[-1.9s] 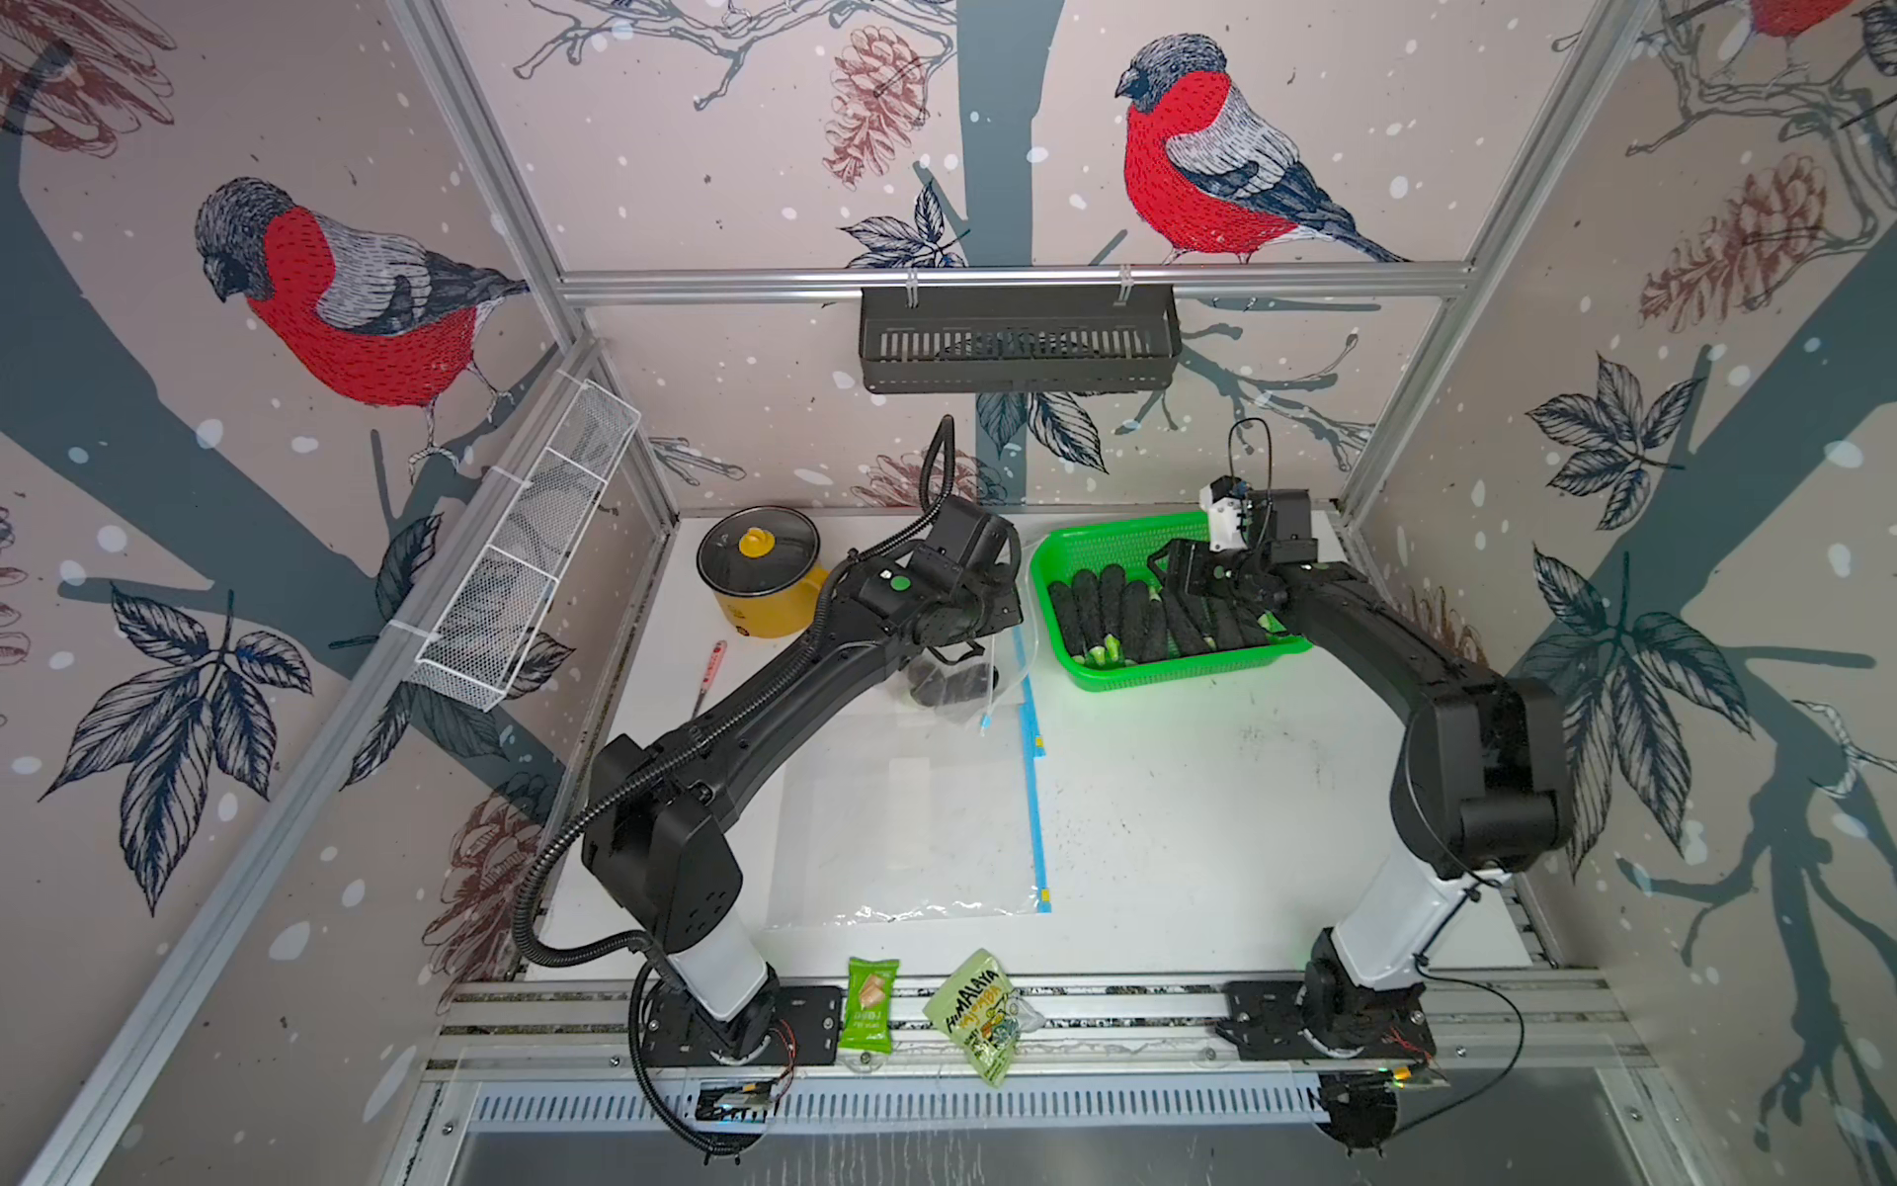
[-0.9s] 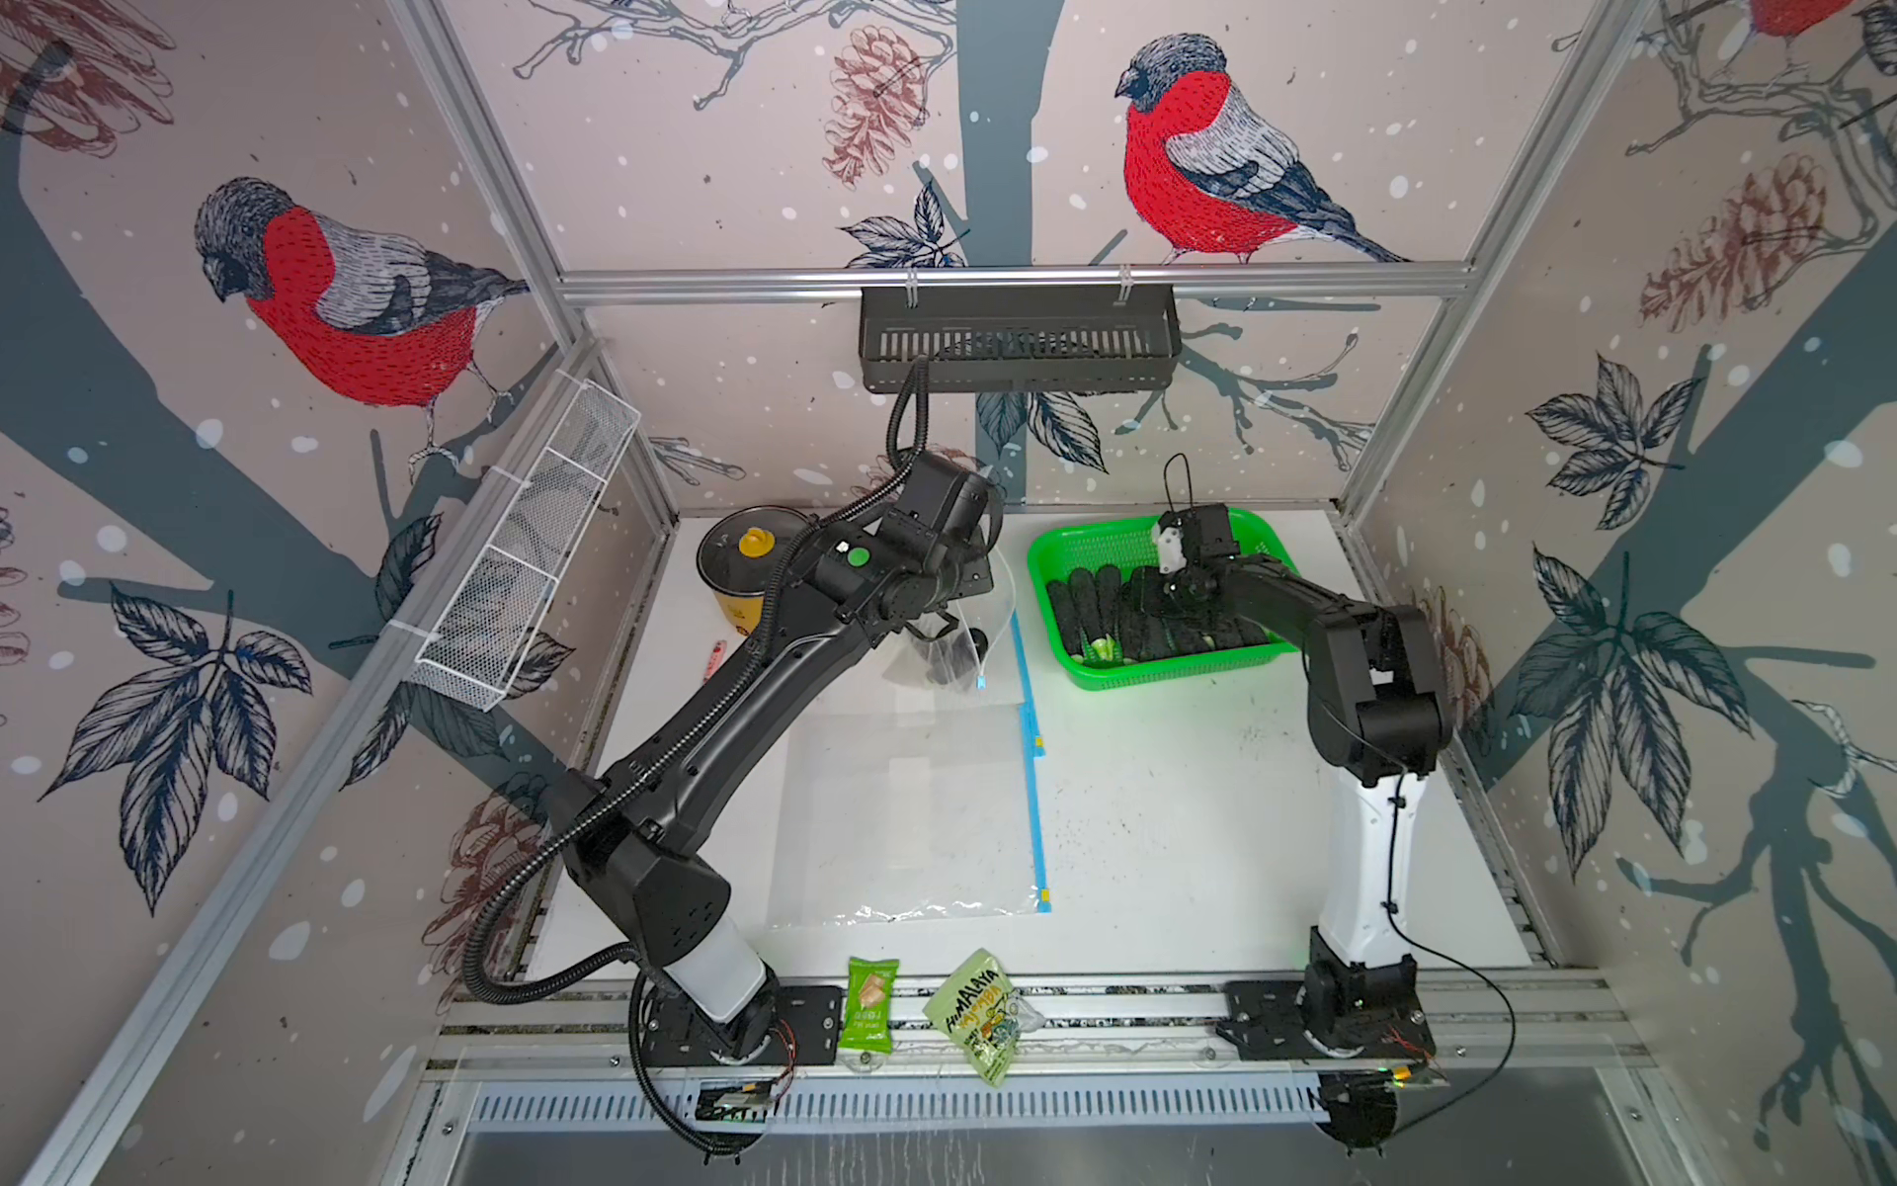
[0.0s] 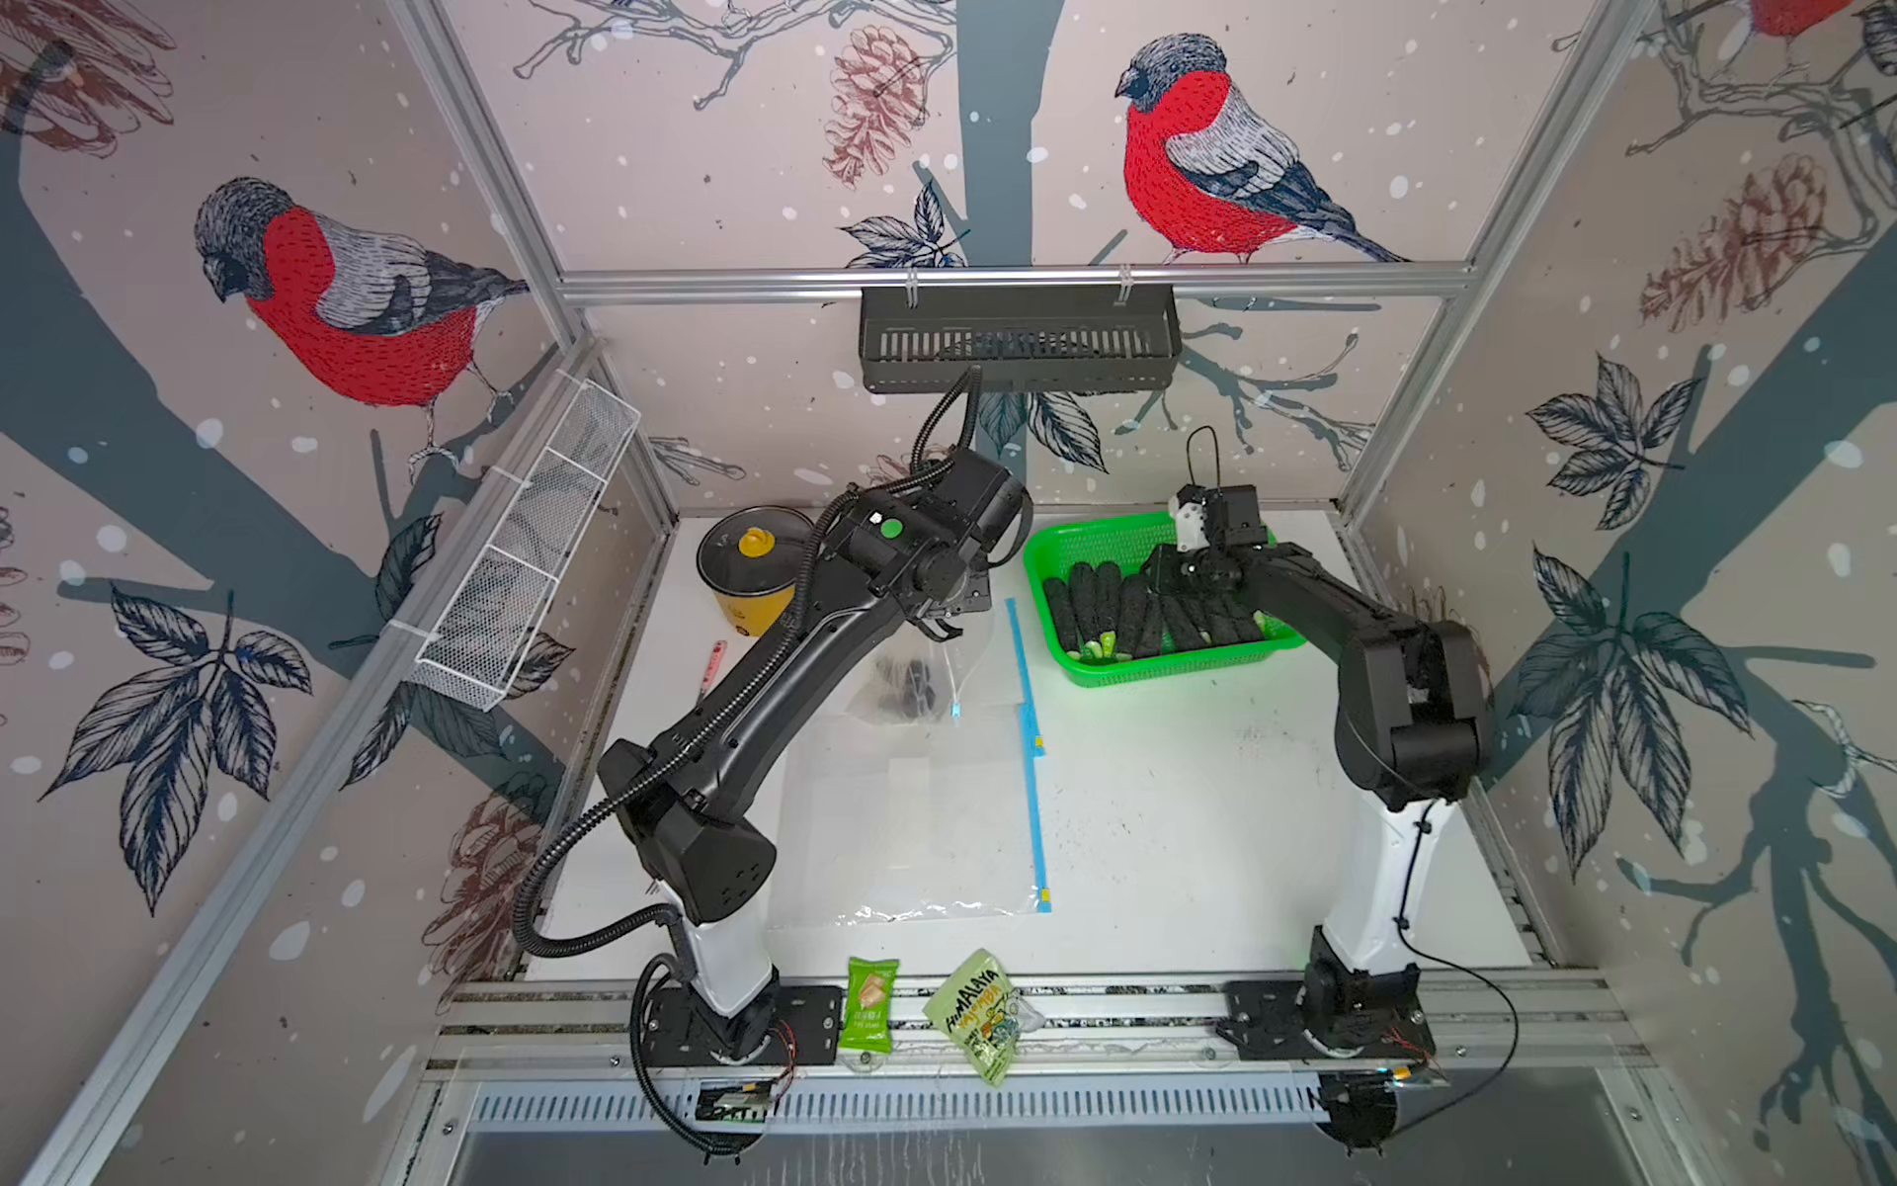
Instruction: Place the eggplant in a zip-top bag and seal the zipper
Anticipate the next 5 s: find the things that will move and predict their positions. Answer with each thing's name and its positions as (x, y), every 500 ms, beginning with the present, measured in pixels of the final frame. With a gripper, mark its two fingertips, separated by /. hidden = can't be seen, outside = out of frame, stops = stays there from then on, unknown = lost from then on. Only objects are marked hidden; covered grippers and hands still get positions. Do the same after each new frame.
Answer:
clear zip-top bag with white label: (919, 655) (924, 658) (922, 655) (932, 652) (944, 648) stops
dark purple eggplant: (1138, 611) (1140, 611) (1144, 611) (1106, 599) (1066, 586) (1033, 580) (1002, 578) (971, 650) stops
robot's right gripper: (1139, 572)/(1159, 574) (1120, 603)/(1151, 604) (1130, 604)/(1152, 605) (1138, 548)/(1161, 548) (1058, 561)/(1079, 554) (1005, 540)/(1026, 533) (984, 550)/(1006, 545) (992, 550)/(1030, 545) (1116, 510)/(1161, 518) (1110, 561)/(1145, 567) (1103, 582)/(1132, 587)

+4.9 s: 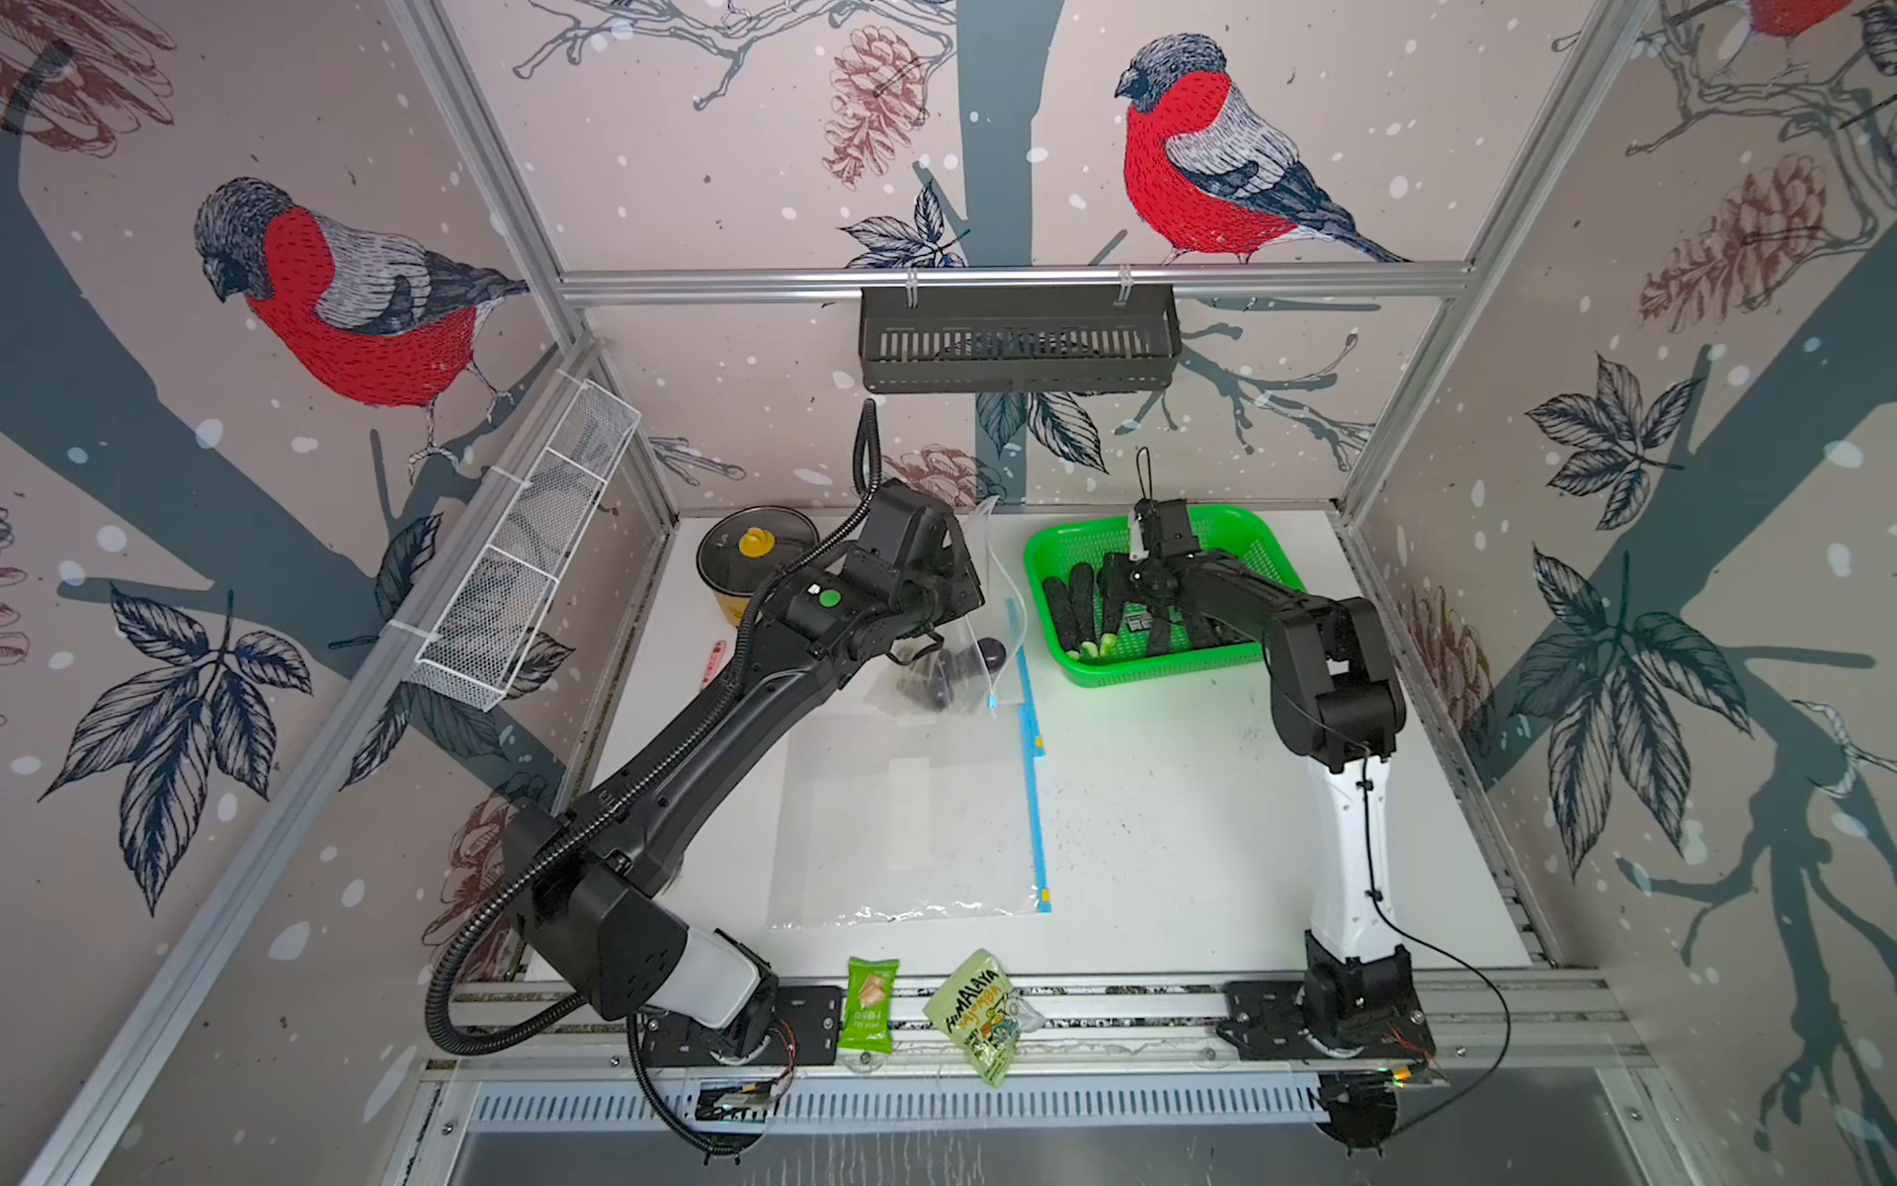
clear zip-top bag with white label: (954, 637) (954, 637) (955, 637) (958, 635) (961, 634) (964, 625) (976, 574) (979, 527) (988, 525) (992, 525) (1002, 532)
dark purple eggplant: (928, 676) (925, 676) (928, 675) (941, 673) (946, 672) (949, 665) (956, 632) (950, 595) (958, 590) (962, 590) (977, 597)
dark purple eggplant: (969, 664) (966, 667) (969, 666) (978, 662) (977, 664) (972, 662) (974, 629) (965, 589) (973, 584) (977, 584) (991, 592)
dark purple eggplant: (1111, 602) (1132, 575) (1076, 544) (1014, 539) (1003, 559) (1007, 631) (994, 623) (982, 583) (991, 578) (994, 578) (1007, 586)
robot's left gripper: (963, 581)/(965, 580) (959, 583)/(961, 582) (965, 580)/(967, 579) (968, 579)/(970, 578) (968, 573)/(970, 572) (968, 571)/(970, 570) (957, 519)/(959, 517) (953, 463)/(953, 461) (960, 464)/(961, 462) stops
robot's right gripper: (1099, 578)/(1132, 583) (1118, 542)/(1140, 545) (1053, 502)/(1077, 498) (993, 496)/(1018, 491) (979, 511)/(1007, 504) (995, 502)/(1036, 492) (1095, 491)/(1134, 482) (1072, 596)/(1101, 563) (1031, 604)/(1064, 570) (1027, 583)/(1055, 558) (1049, 571)/(1054, 567)

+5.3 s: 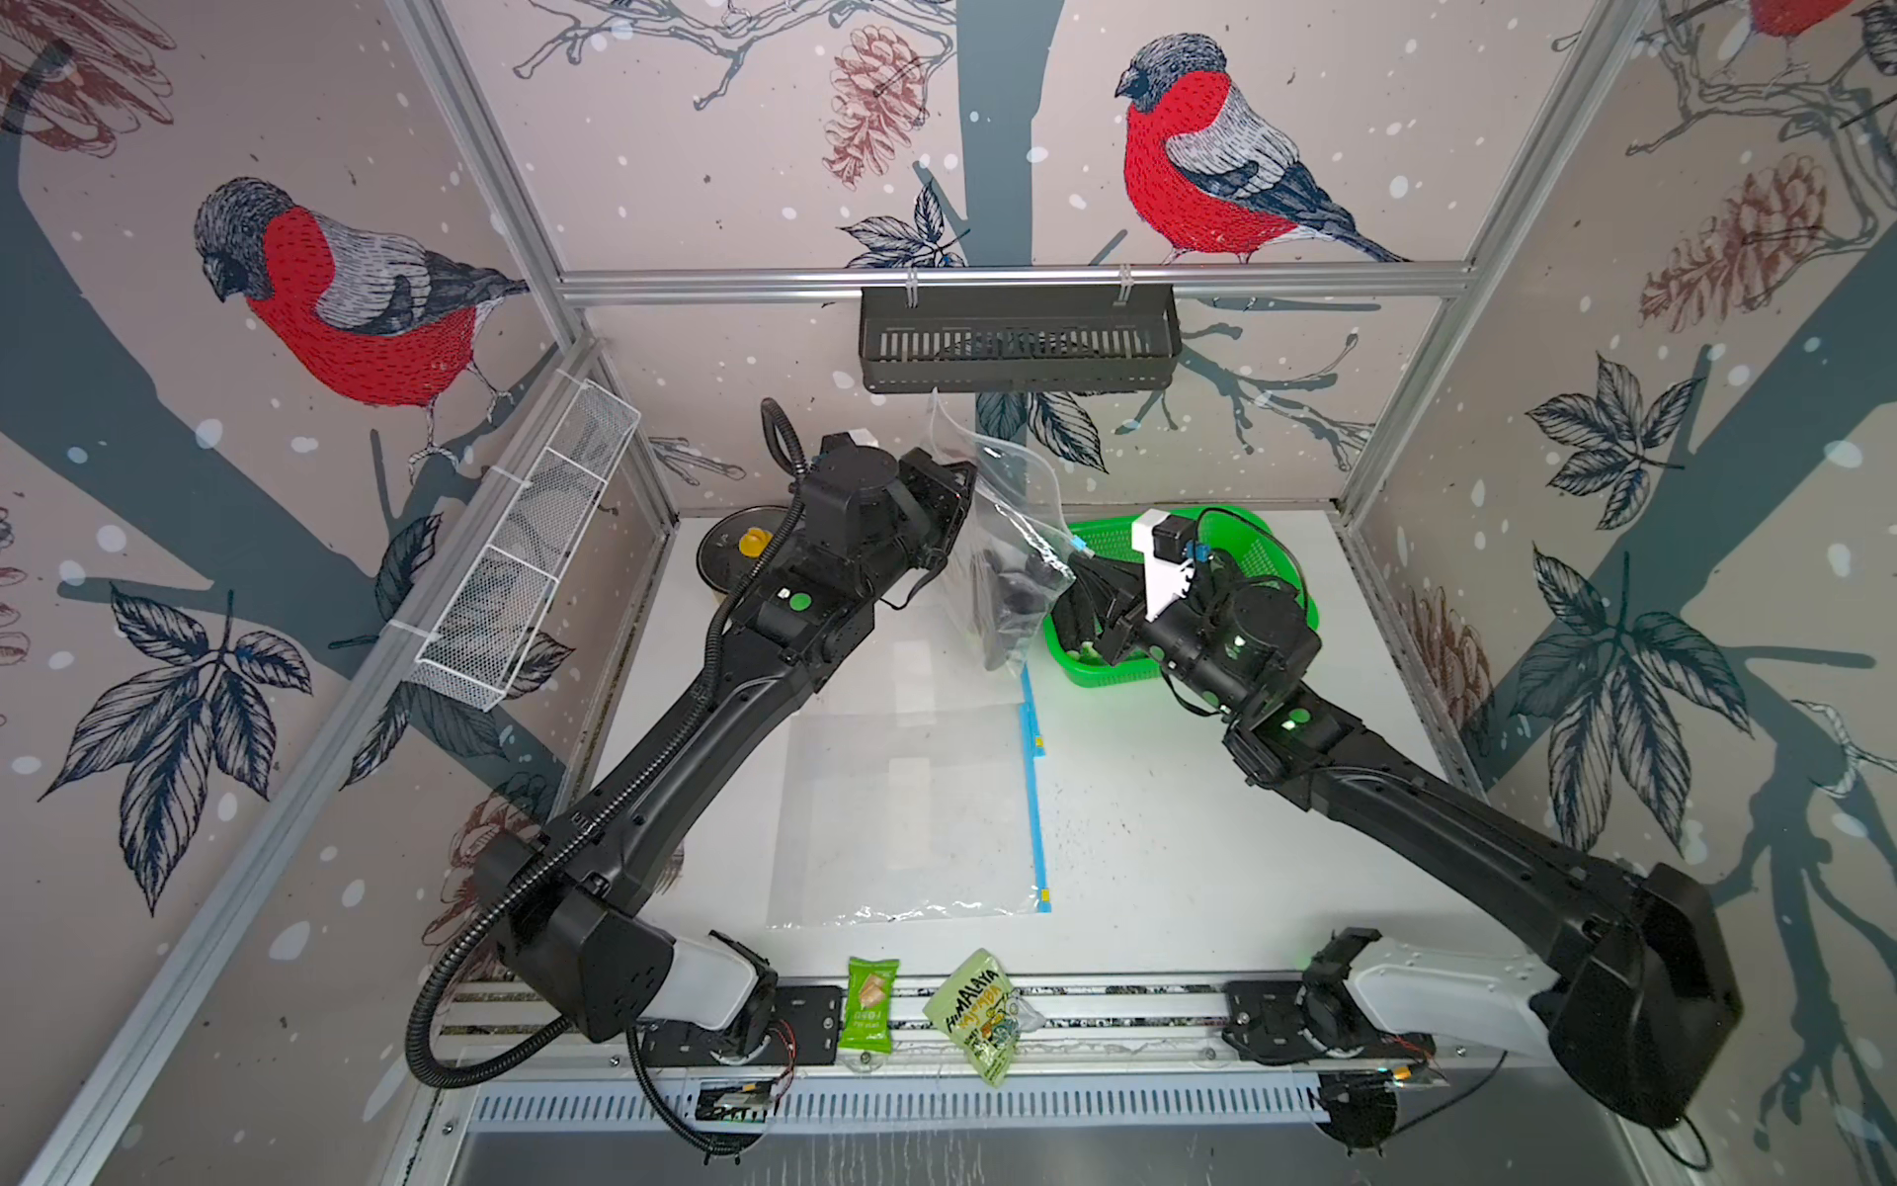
clear zip-top bag with white label: (1011, 543) (1009, 538) (1009, 537) (1032, 572) (1064, 627) (1065, 636) (1060, 662) (1039, 688) stops
dark purple eggplant: (993, 608) (987, 604) (986, 600) (1021, 640) (1071, 703) (1064, 705) (1064, 724) (1030, 744) stops
dark purple eggplant: (1005, 605) (1001, 599) (1001, 594) (1037, 638) (1089, 706) (1085, 708) (1085, 723) (1051, 743) stops
dark purple eggplant: (1020, 599) (1015, 593) (1015, 588) (1049, 630) (1095, 694) (1091, 696) (1092, 715) (1061, 734) stops
robot's left gripper: (971, 467)/(972, 465) (974, 467)/(976, 464) (979, 467)/(980, 466) (979, 473)/(986, 456) (966, 449)/(994, 413) (980, 453)/(1028, 473) (1038, 498)/(1063, 552) (1057, 531)/(1073, 588) (1063, 544)/(1078, 592) (1071, 553)/(1082, 593) (1075, 566)/(1081, 588)
robot's right gripper: (1072, 558)/(1075, 556) (1068, 561)/(1078, 554) (1053, 565)/(1063, 557) (1065, 559)/(1067, 557) (1087, 550)/(1088, 549) (1099, 572)/(1100, 570) (1085, 595)/(1086, 593) (1065, 608)/(1066, 606) stops

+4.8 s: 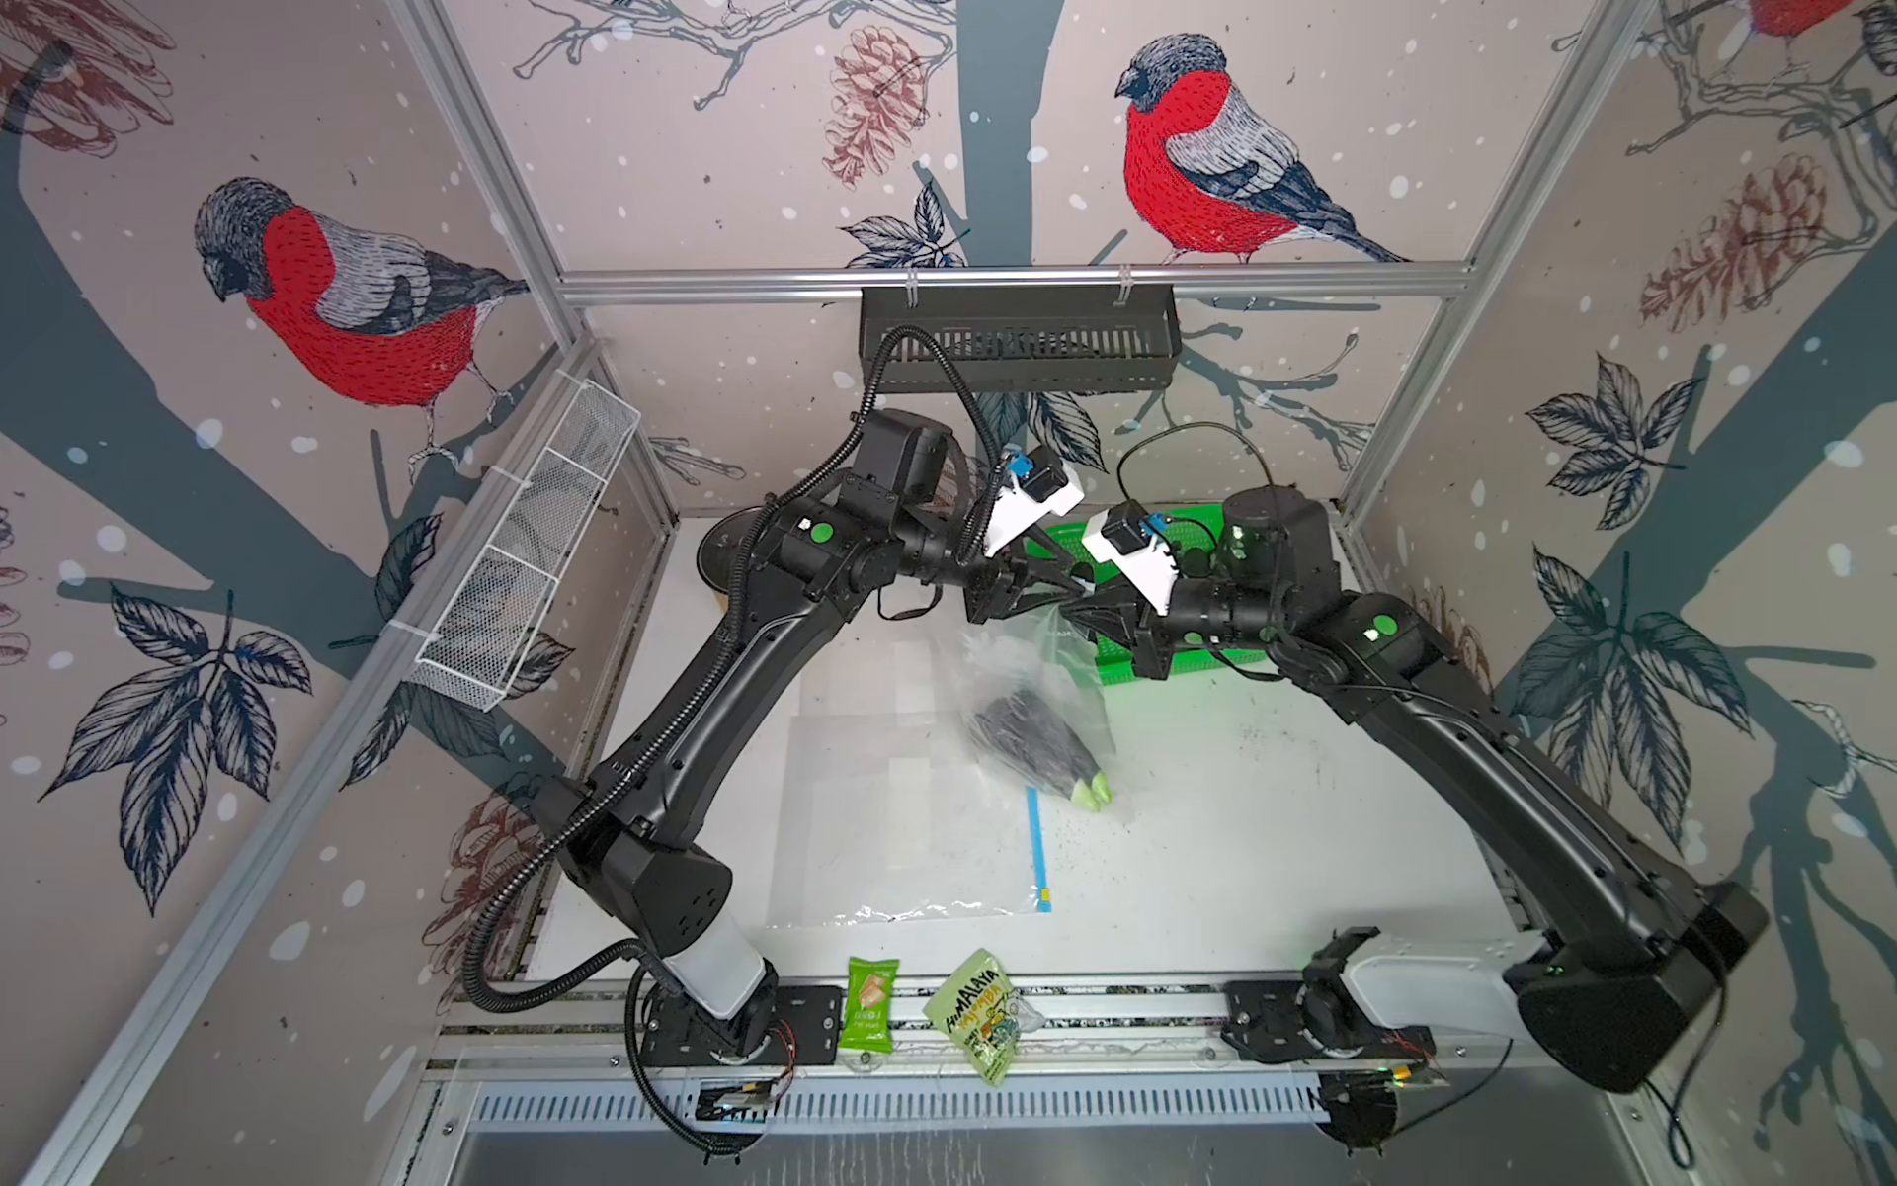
clear zip-top bag with white label: (1037, 694) (1035, 681) (1037, 685) (1032, 685) (1026, 678) (1023, 676) (1018, 675) (1026, 671) (1060, 668) (1084, 665) (1103, 656)
dark purple eggplant: (1029, 750) (1036, 735) (1031, 738) (1026, 736) (1021, 728) (1020, 726) (1018, 725) (1039, 721) (1084, 721) stops
dark purple eggplant: (1049, 747) (1057, 727) (1048, 732) (1044, 730) (1041, 722) (1037, 719) (1036, 716) (1056, 712) (1098, 711) stops
dark purple eggplant: (1061, 738) (1066, 719) (1060, 723) (1056, 721) (1050, 713) (1046, 710) (1045, 707) (1062, 702) (1103, 699) stops
robot's right gripper: (1063, 609)/(1064, 607) (1070, 604)/(1071, 602) (1063, 607)/(1064, 605) (1067, 610)/(1068, 609) (1067, 611)/(1068, 609) (1067, 609)/(1068, 607) (1068, 608)/(1069, 606) (1096, 594)/(1097, 592) (1127, 590)/(1128, 589) (1167, 582)/(1168, 580) (1204, 581)/(1206, 580)

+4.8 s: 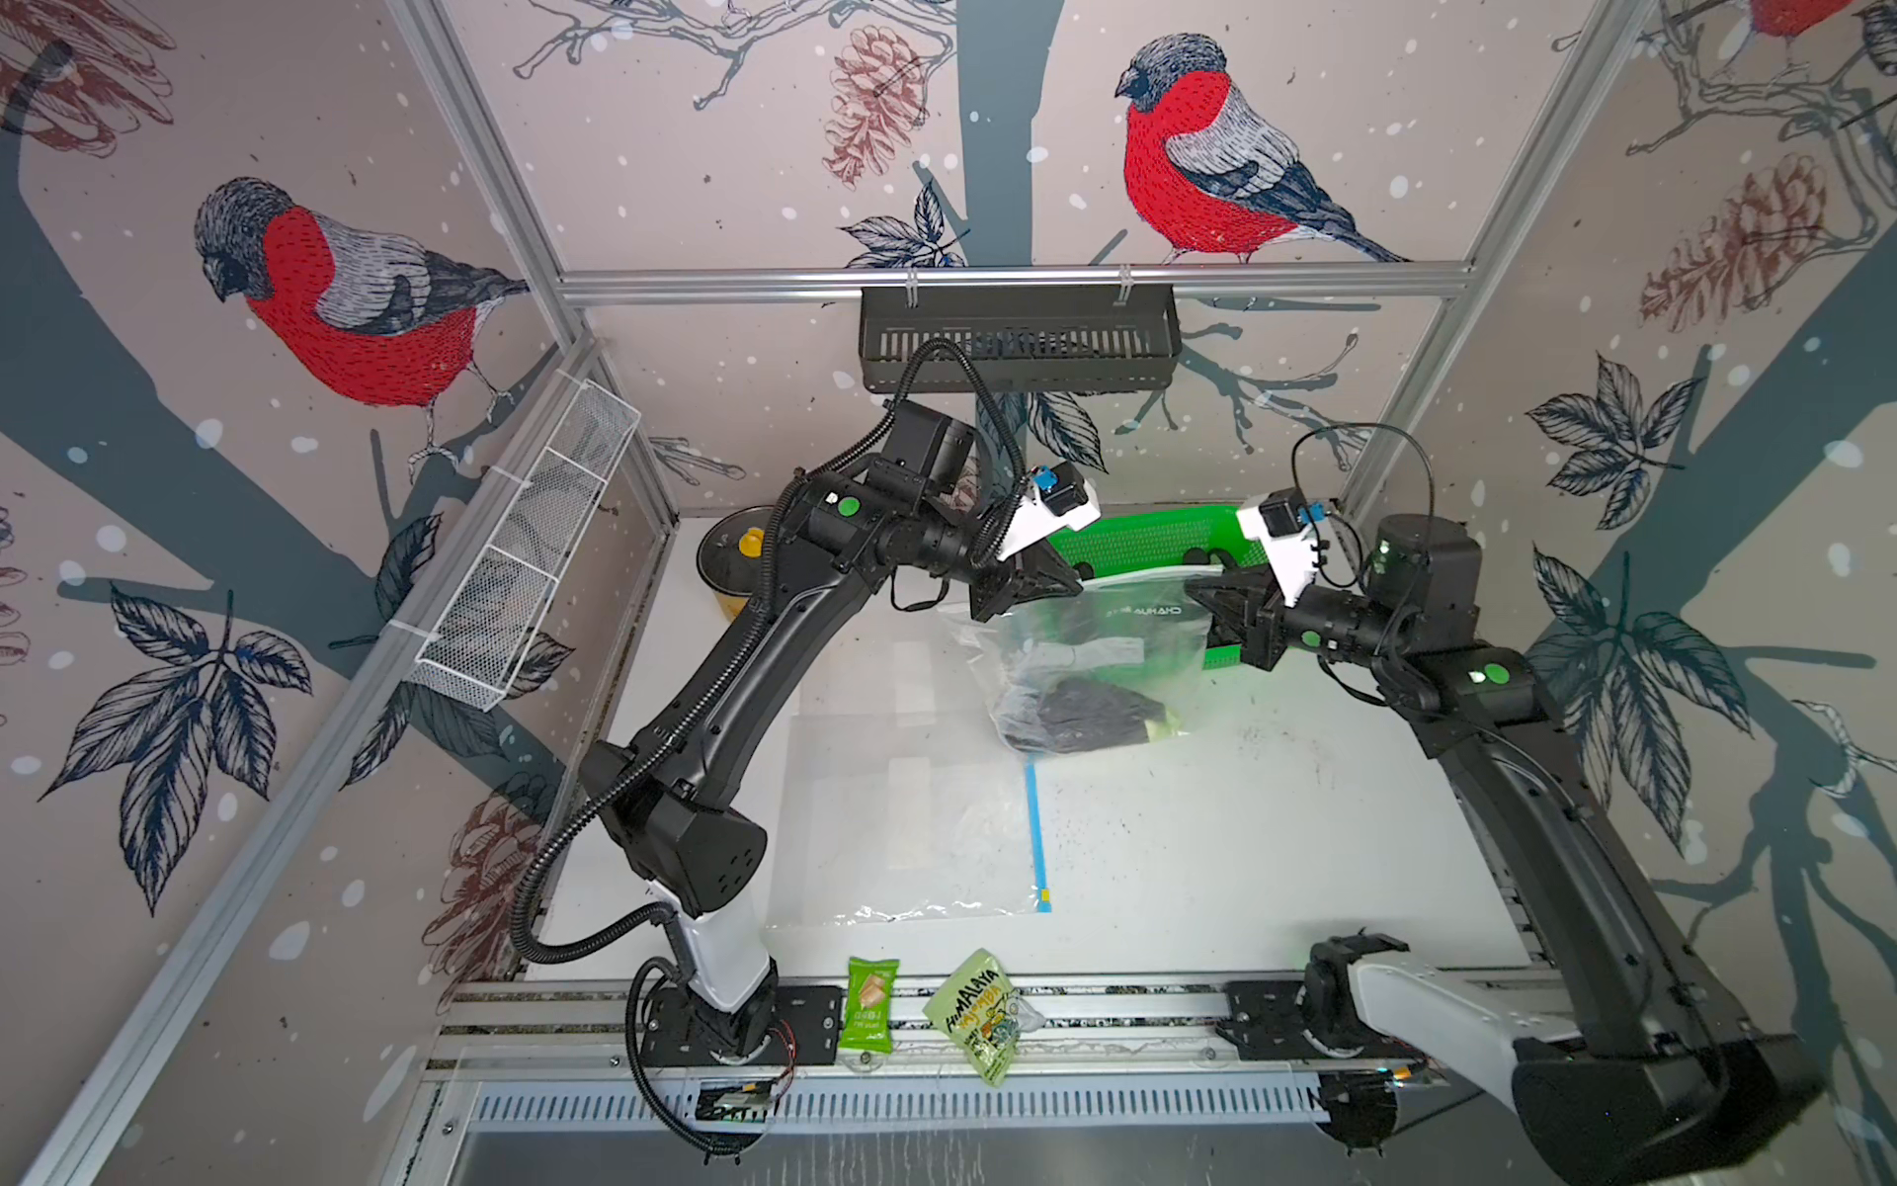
clear zip-top bag with white label: (1097, 658) (1111, 653) (1122, 645) (1131, 639) (1118, 630) (1100, 631) (1102, 634) (1111, 642) (1131, 678) (1184, 706) (1232, 752)
dark purple eggplant: (1079, 723) (1090, 720) (1097, 714) (1104, 707) (1075, 708) (1048, 699) (1055, 704) (1059, 710) (1050, 718) (1052, 737) (1108, 763)
dark purple eggplant: (1097, 712) (1108, 708) (1114, 702) (1122, 697) (1093, 699) (1063, 693) (1070, 698) (1076, 705) (1066, 722) (1073, 756) (1131, 783)
dark purple eggplant: (1106, 703) (1117, 699) (1123, 693) (1131, 688) (1102, 690) (1075, 684) (1080, 689) (1085, 696) (1078, 716) (1099, 765) (1157, 794)
robot's left gripper: (1077, 583)/(1078, 590) (1058, 581)/(1059, 587) (1027, 575)/(1029, 582) (1009, 560)/(1011, 566) (1008, 534)/(1012, 540) (1039, 535)/(1043, 541) (1046, 538)/(1050, 544) (1037, 514)/(1061, 560) (939, 447)/(990, 493) (935, 441)/(984, 477) (943, 458)/(988, 496)
robot's right gripper: (1190, 584)/(1191, 583) (1215, 579)/(1216, 578) (1229, 574)/(1231, 573) (1243, 571)/(1245, 570) (1248, 575)/(1261, 569) (1162, 572)/(1213, 530) (1120, 578)/(1155, 535) (1125, 577)/(1127, 575) (1108, 627)/(1110, 626) (1287, 677)/(1289, 677) (1354, 730)/(1356, 731)

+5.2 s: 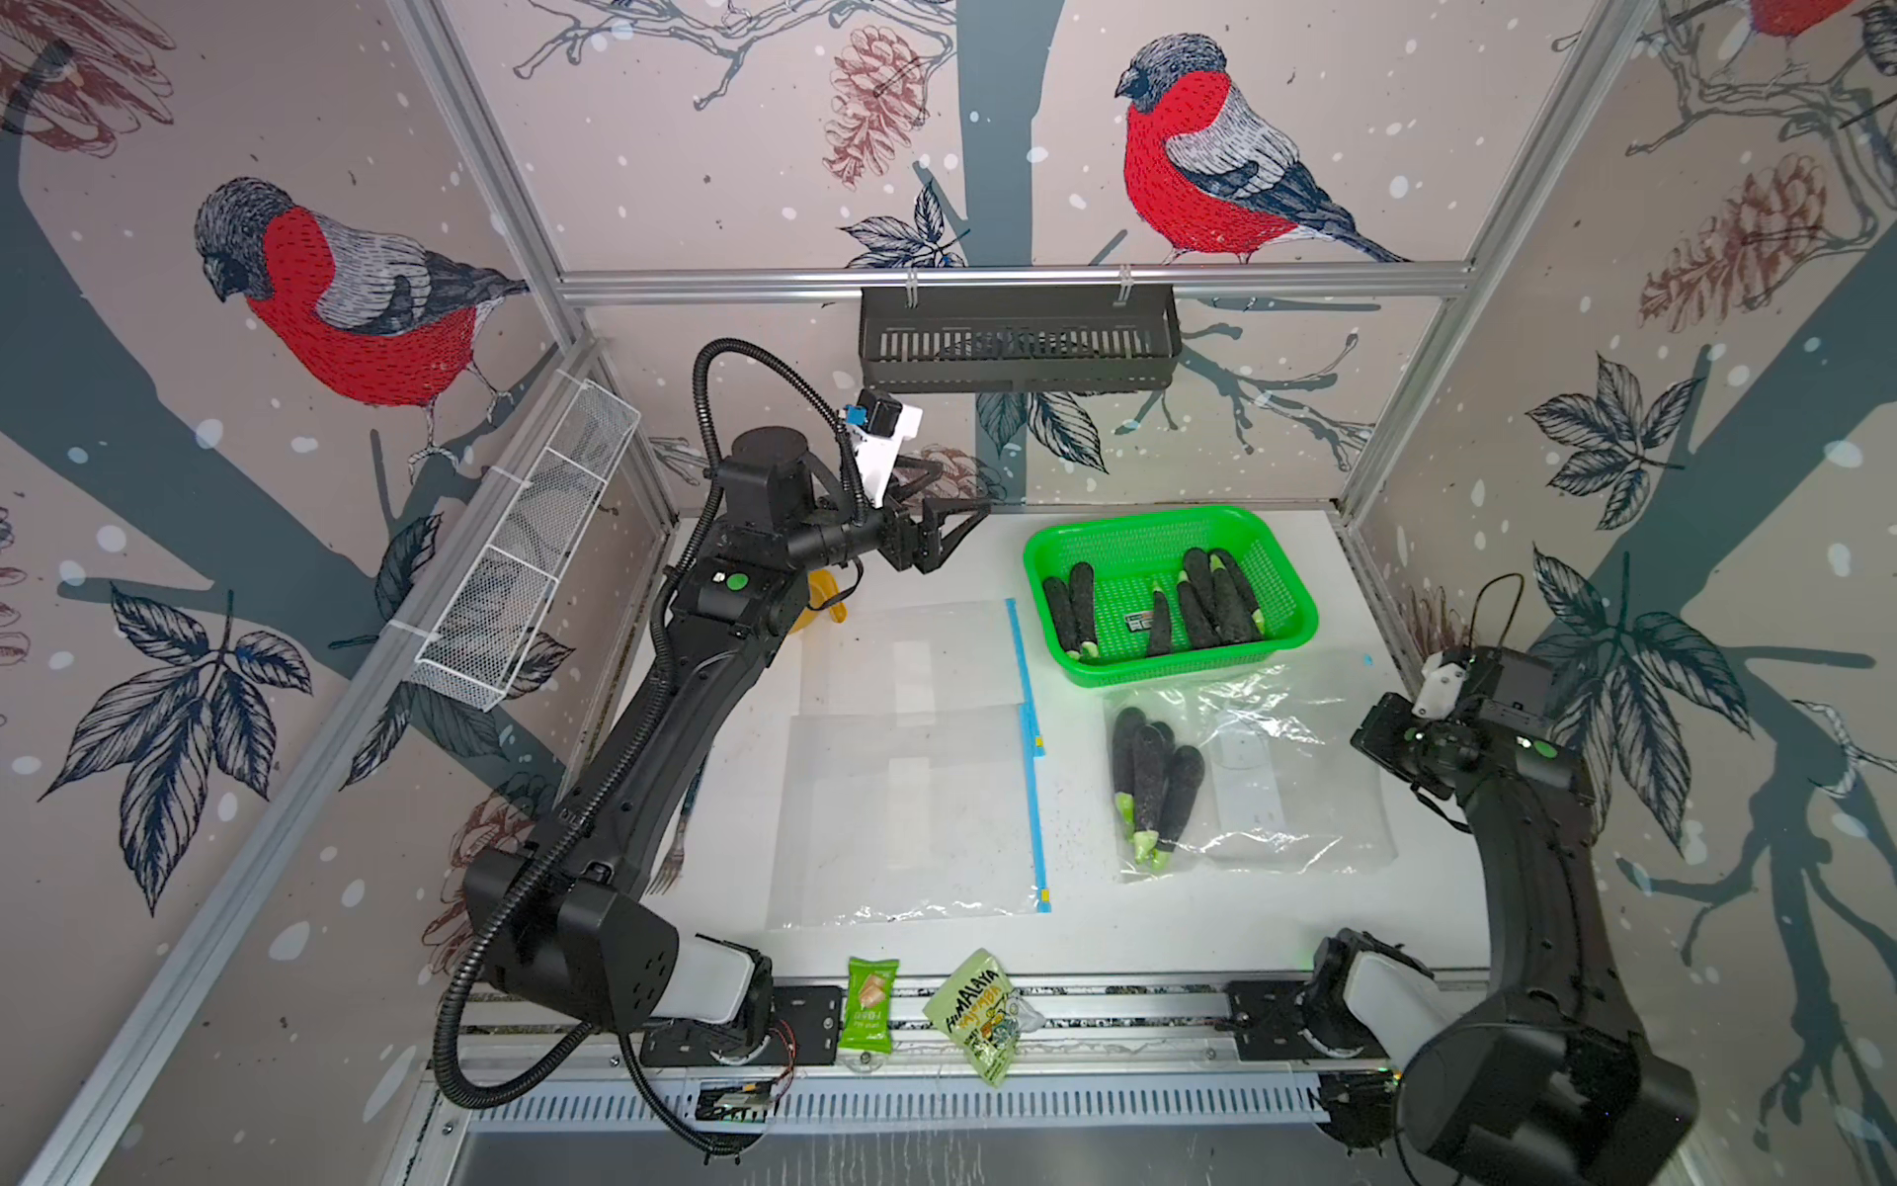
clear zip-top bag with white label: (1248, 768) (1275, 765) (1283, 782) stops
dark purple eggplant: (1126, 771) (1153, 765) stops
dark purple eggplant: (1150, 792) (1180, 783) stops
dark purple eggplant: (1177, 804) (1206, 798) stops
robot's left gripper: (944, 469)/(988, 506) (942, 496)/(985, 531) (943, 495)/(988, 529) (929, 542)/(991, 564) (919, 675)/(994, 679) (963, 743)/(1031, 746) (999, 780)/(1047, 789) (1000, 795)/(1044, 804) (1005, 793)/(1038, 800) stops
robot's right gripper: (1366, 734)/(1368, 735) (1382, 722)/(1396, 733) (1355, 702)/(1408, 738) (1221, 639)/(1288, 657) (1145, 629)/(1211, 631) (1191, 631)/(1245, 642) (1191, 642)/(1242, 653) stops

